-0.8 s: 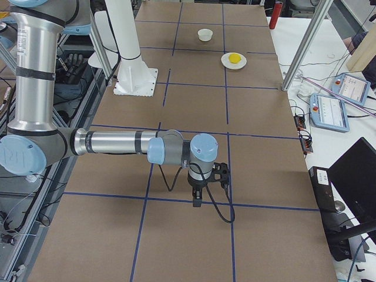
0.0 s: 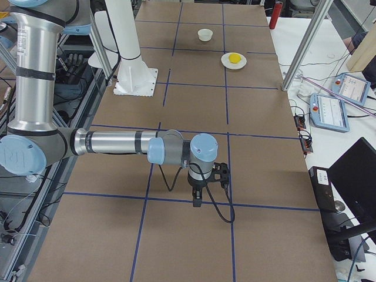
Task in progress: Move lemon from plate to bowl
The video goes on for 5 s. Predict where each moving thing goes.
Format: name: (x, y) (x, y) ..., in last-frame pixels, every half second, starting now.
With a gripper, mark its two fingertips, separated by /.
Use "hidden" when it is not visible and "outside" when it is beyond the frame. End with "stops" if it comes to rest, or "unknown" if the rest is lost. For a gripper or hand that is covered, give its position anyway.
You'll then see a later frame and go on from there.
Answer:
yellow lemon: (234, 58) (234, 58) (234, 58) (234, 58) (234, 58) (234, 58) (234, 58) (235, 57) (236, 55) (229, 45) (218, 33)
right gripper: outside outside outside (227, 38)/(228, 34) (233, 50)/(234, 45) (233, 54)/(234, 50) (234, 59)/(234, 54) (234, 60)/(235, 56) (235, 59)/(236, 55) (229, 48)/(229, 44) (217, 37)/(217, 33)

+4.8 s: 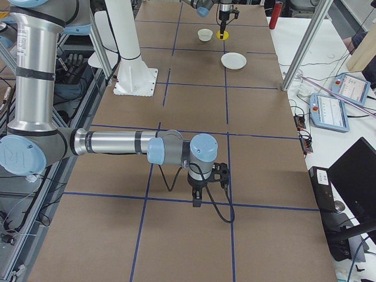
yellow lemon: (223, 35) (212, 30) (205, 29) (204, 32) stops
right gripper: (222, 39)/(222, 35) (211, 34)/(212, 30) (204, 32)/(205, 28) (204, 32)/(205, 28) (207, 22)/(207, 19) (209, 14)/(209, 10) outside outside outside outside outside

